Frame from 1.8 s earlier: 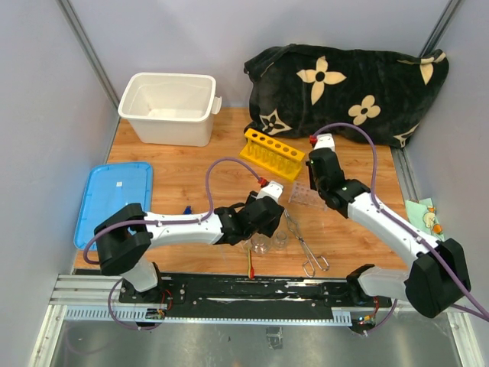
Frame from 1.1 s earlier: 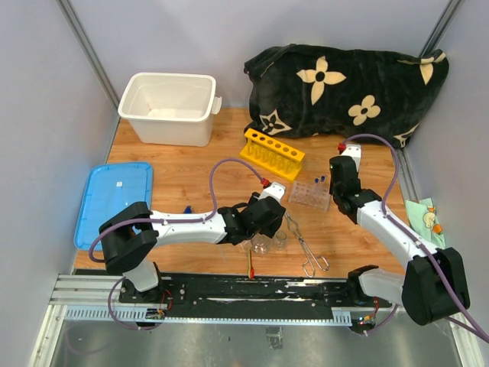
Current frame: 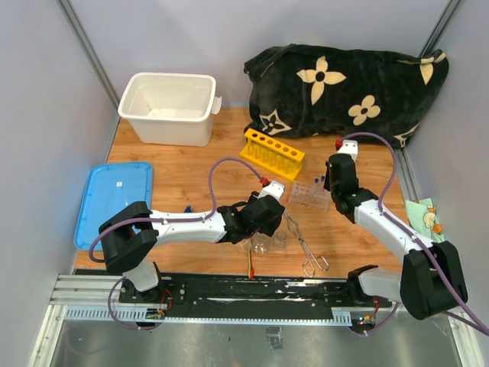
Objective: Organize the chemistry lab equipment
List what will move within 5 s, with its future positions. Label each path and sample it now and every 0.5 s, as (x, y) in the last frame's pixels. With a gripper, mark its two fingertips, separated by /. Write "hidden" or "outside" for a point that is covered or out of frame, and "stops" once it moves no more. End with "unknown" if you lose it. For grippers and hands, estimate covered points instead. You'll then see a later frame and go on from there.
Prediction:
robot's left gripper: (259, 214)/(274, 222) (257, 213)/(272, 221) (256, 212)/(271, 220) (256, 212)/(271, 220) (257, 210)/(271, 215) (262, 213)/(275, 217) (261, 215)/(272, 218) (266, 217)/(268, 217) (258, 219)/(259, 219) (256, 197)/(257, 198) (260, 197)/(261, 197)
robot's right gripper: (332, 175)/(335, 176) (331, 177)/(334, 177) (330, 179)/(333, 179) (329, 177)/(335, 177) (344, 162)/(351, 163) (346, 167)/(353, 168) (345, 167)/(352, 168) (344, 167)/(351, 168) (325, 166)/(334, 166) (280, 181)/(288, 179) (266, 187)/(272, 185)

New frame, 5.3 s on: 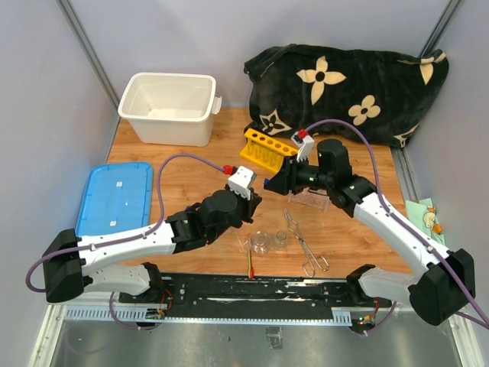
blue-capped test tube: (261, 192) (261, 192) (261, 193) (261, 193) (262, 194) (265, 195) (280, 188) (300, 182) hidden hidden hidden
robot's left gripper: (260, 196)/(260, 197) (260, 197)/(261, 198) (261, 198)/(261, 199) (261, 198)/(261, 199) (260, 198)/(261, 198) (258, 197)/(265, 201) (251, 195)/(270, 204) (250, 197)/(268, 204) stops
robot's right gripper: (265, 186)/(270, 184) (265, 185)/(270, 183) (264, 180)/(268, 178) (263, 180)/(267, 179) (264, 180)/(266, 179) (267, 181)/(268, 181) (278, 174)/(280, 173) (307, 168)/(309, 167) (311, 167)/(314, 167) (310, 169)/(312, 168) (309, 171)/(311, 171)

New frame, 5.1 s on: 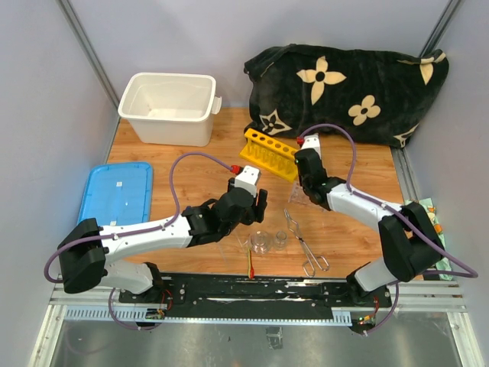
robot's left gripper: (248, 195)/(266, 202) (246, 195)/(267, 203) (237, 192)/(260, 198) (204, 174)/(226, 170) (220, 149)/(240, 144) (236, 131)/(254, 126) (232, 137)/(250, 133) (229, 139)/(247, 135) (221, 144)/(239, 140) (214, 151)/(232, 147) (206, 165)/(224, 162)
robot's right gripper: (309, 172)/(311, 172) (308, 172)/(312, 171) (314, 163)/(322, 162) (304, 154)/(317, 152) (299, 150)/(310, 149) (305, 157)/(314, 156) (299, 161)/(300, 161) (296, 167)/(297, 167) (298, 158)/(299, 158) (303, 155)/(303, 155) (281, 130)/(282, 130)

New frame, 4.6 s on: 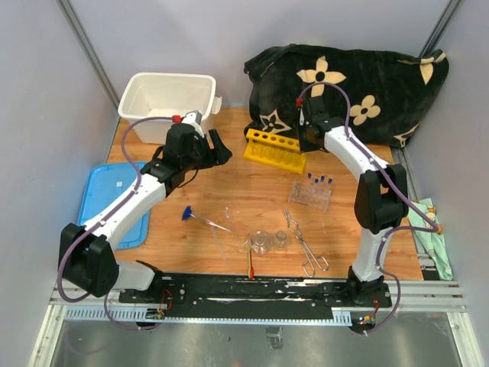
yellow test tube rack: (277, 151) (277, 151) (277, 151) (277, 151) (277, 151) (278, 152) (286, 156) (294, 158) stops
robot's left gripper: (213, 157)/(231, 153) (206, 166)/(224, 163) (213, 152)/(232, 150) (222, 135)/(240, 133) (233, 126)/(249, 123) (241, 132)/(256, 129) (261, 139)/(275, 137) (269, 142)/(286, 139) (231, 129)/(254, 125) (209, 154)/(233, 151) (204, 162)/(228, 159)
robot's right gripper: (304, 150)/(305, 150) (269, 122)/(270, 122) (254, 123)/(256, 122) (261, 136)/(262, 135) (314, 125)/(316, 124) (324, 143)/(326, 142) (326, 142)/(328, 142) (324, 144)/(329, 143) (306, 144)/(308, 144) (256, 138)/(259, 137) (254, 148)/(256, 147)

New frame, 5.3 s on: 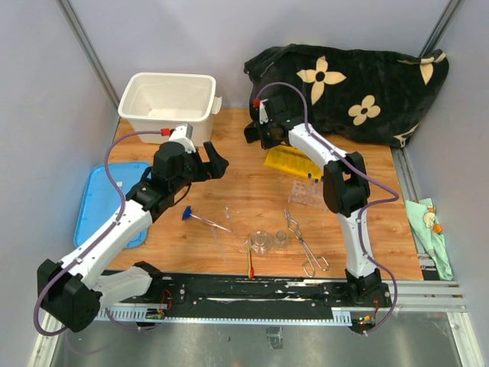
yellow test tube rack: (298, 160) (304, 161) (311, 163) (320, 164) (328, 166) (334, 167) (334, 167) (334, 167) (336, 164) (337, 159) (339, 153)
robot's left gripper: (203, 164)/(227, 161) (204, 168)/(227, 165) (206, 170)/(229, 167) (206, 171)/(229, 168) (208, 172)/(230, 170) (209, 179)/(231, 177) (209, 183)/(231, 181) stops
robot's right gripper: (263, 147)/(265, 146) (275, 150)/(277, 150) (282, 148)/(284, 148) (305, 151)/(307, 151) (308, 130)/(315, 129) (342, 169)/(345, 169) (358, 183)/(362, 184) (360, 188)/(364, 188) (361, 181)/(364, 181) (365, 170)/(368, 170) (372, 154)/(375, 154)

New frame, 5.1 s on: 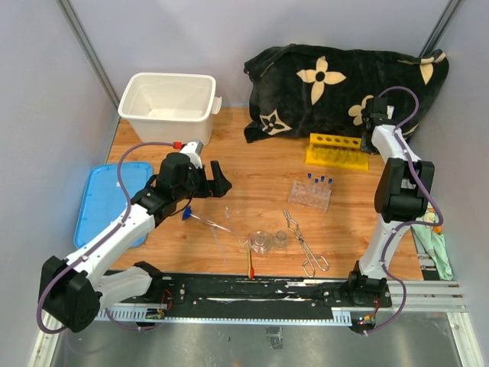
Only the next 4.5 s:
clear plastic tube rack: (310, 196) (310, 196) (310, 196) (310, 196) (316, 196) (330, 195) (344, 195) (352, 194) stops
robot's left gripper: (208, 184)/(231, 185) (209, 183)/(231, 183) (222, 173)/(241, 172) (216, 172)/(237, 171) (211, 173)/(234, 172) (211, 172)/(233, 172) (211, 172)/(233, 172) (209, 172)/(232, 172) (207, 179)/(231, 179) (208, 166)/(232, 167)
robot's right gripper: (372, 153)/(376, 154) (360, 151)/(366, 152) (333, 201)/(336, 201) (290, 187)/(293, 187) (287, 189)/(289, 189) (297, 199)/(299, 198) (320, 195)/(322, 195) (327, 194)/(330, 194) (333, 188)/(338, 188) (342, 208)/(346, 208)

